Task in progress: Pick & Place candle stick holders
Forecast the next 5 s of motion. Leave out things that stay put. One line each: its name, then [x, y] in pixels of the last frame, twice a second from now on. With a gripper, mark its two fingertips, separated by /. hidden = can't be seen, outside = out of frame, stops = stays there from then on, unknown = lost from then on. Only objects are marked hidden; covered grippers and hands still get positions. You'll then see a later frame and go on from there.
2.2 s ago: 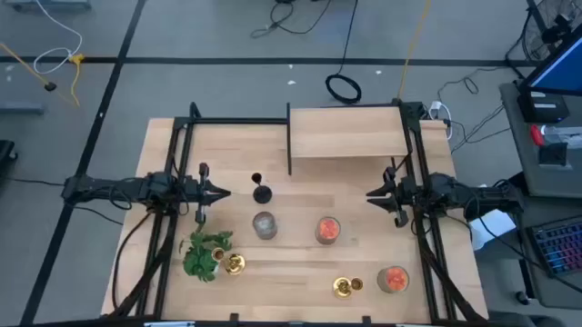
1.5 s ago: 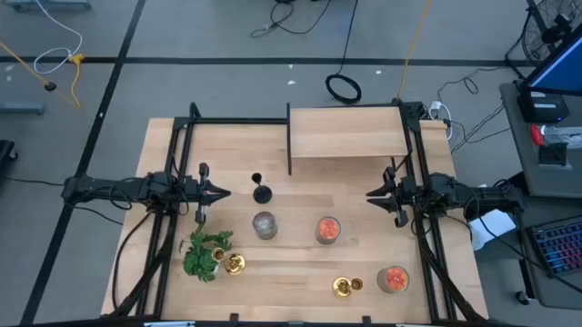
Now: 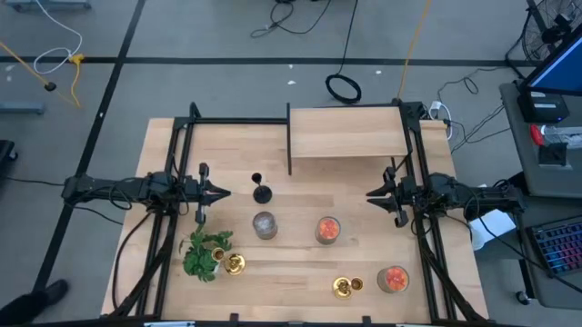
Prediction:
robot's left gripper: [231, 195]/[231, 196] [231, 195]/[231, 196] [231, 195]/[231, 196] [231, 195]/[231, 196] [231, 195]/[231, 196] [230, 193]/[230, 194] [230, 191]/[230, 193] [233, 189]/[233, 192] [237, 184]/[238, 193] [242, 180]/[244, 188] [251, 180]/[253, 188]
robot's right gripper: [366, 202]/[365, 198] [366, 202]/[365, 198] [366, 202]/[365, 198] [366, 202]/[365, 198] [366, 202]/[365, 198] [366, 202]/[365, 198] [366, 202]/[365, 198] [366, 202]/[365, 198] [375, 194]/[375, 189] [368, 181]/[370, 169] [360, 180]/[362, 168]

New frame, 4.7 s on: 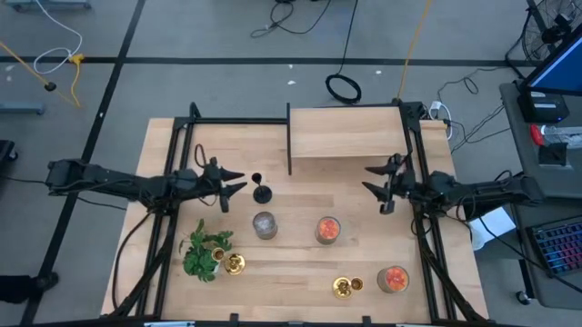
black candlestick holder: [261, 189] [261, 189] [261, 189] [261, 190] [272, 182] [282, 161] [291, 134] [298, 116] [298, 108] [297, 103] [296, 103]
robot's left gripper: [245, 177]/[248, 185] [254, 181]/[256, 189] [262, 180]/[264, 189] [265, 183]/[265, 185] [276, 175]/[276, 177] [288, 159]/[289, 160] [293, 125]/[294, 127] [306, 100]/[306, 101] [303, 91]/[304, 93] [300, 93]/[302, 96] [299, 91]/[303, 98]

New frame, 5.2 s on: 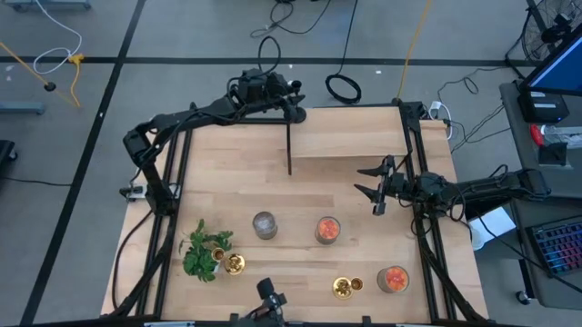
gold candlestick holder: [347, 287] [347, 287] [347, 287] [347, 287] [347, 287] [347, 287] [346, 286] [346, 281] [334, 208] [336, 121] [342, 97]
robot's left gripper: [299, 91]/[304, 99] [291, 94]/[296, 105] [262, 105]/[267, 117] [251, 126]/[254, 135] [252, 145]/[254, 154] [254, 161]/[256, 170] [256, 169]/[257, 178] [254, 165]/[257, 175] stops
robot's right gripper: [355, 183]/[357, 170] [354, 196]/[354, 182] [363, 226]/[356, 214] [370, 248]/[360, 237] [365, 279]/[352, 269] [352, 293]/[339, 283] [347, 289]/[343, 287] [350, 283]/[349, 282] [340, 195]/[339, 194] [338, 105]/[338, 104] [342, 86]/[342, 85]

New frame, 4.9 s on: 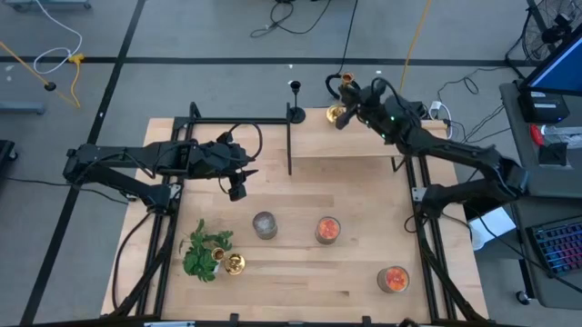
robot's left gripper: [255, 161]/[257, 171] [255, 161]/[257, 171] [255, 161]/[257, 171] [254, 162]/[257, 171] [251, 166]/[253, 176] [239, 187]/[240, 197] [220, 187]/[223, 197] [222, 216]/[222, 225] [229, 235]/[225, 244] [228, 249]/[222, 257] [229, 256]/[222, 265]
robot's right gripper: [340, 87]/[340, 87] [344, 83]/[345, 82] [347, 81]/[348, 80] [347, 81]/[349, 80] [345, 84]/[351, 80] [346, 100]/[353, 94] [342, 124]/[348, 117] [336, 135]/[341, 127] stops

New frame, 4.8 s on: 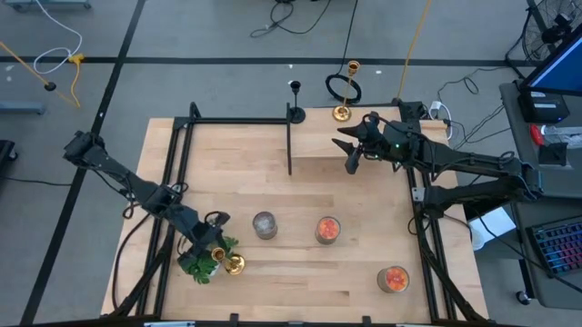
gold candlestick holder: [228, 261] [228, 261] [239, 250] [250, 238] [265, 210] [280, 183] [289, 183] [298, 183] [303, 183] [312, 179] [345, 155]
robot's left gripper: [228, 255]/[220, 263] [230, 256]/[223, 265] [230, 261]/[229, 263] [246, 241]/[246, 242] [258, 201]/[258, 203] [280, 171]/[281, 172] [304, 172]/[305, 172] [305, 175]/[306, 176] [305, 174]/[306, 176] [302, 174]/[304, 184] [289, 180]/[290, 188]
robot's right gripper: [333, 138]/[338, 130] [333, 138]/[338, 130] [333, 138]/[338, 130] [321, 165]/[322, 156] [304, 184]/[304, 174] [295, 183]/[295, 173] [295, 181]/[295, 171] [296, 179]/[296, 176] [297, 176]/[297, 175] [302, 173]/[302, 173] [333, 160]/[333, 159]

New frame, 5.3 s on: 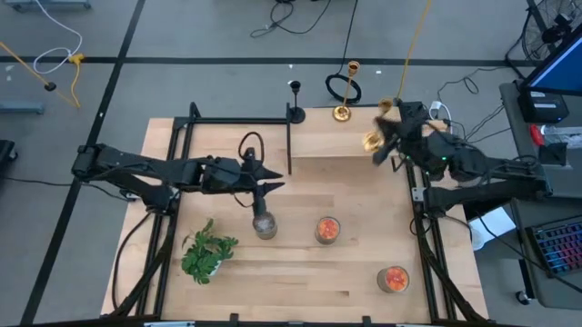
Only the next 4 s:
gold candlestick holder: [377, 126] [394, 104] [397, 100] stops
robot's left gripper: [282, 177]/[283, 184] [273, 168]/[275, 174] [272, 169]/[273, 176] [272, 169]/[273, 176] [272, 169]/[273, 176] [266, 178]/[267, 184] [254, 189]/[256, 195] [260, 203]/[262, 208] [260, 209]/[261, 214]
robot's right gripper: [376, 119]/[377, 118] [396, 90]/[397, 90] [397, 89]/[398, 89] [401, 90]/[403, 90] [399, 89]/[406, 88] [393, 97]/[404, 95] [393, 112]/[404, 108] [380, 134]/[388, 129] [361, 165]/[364, 157]

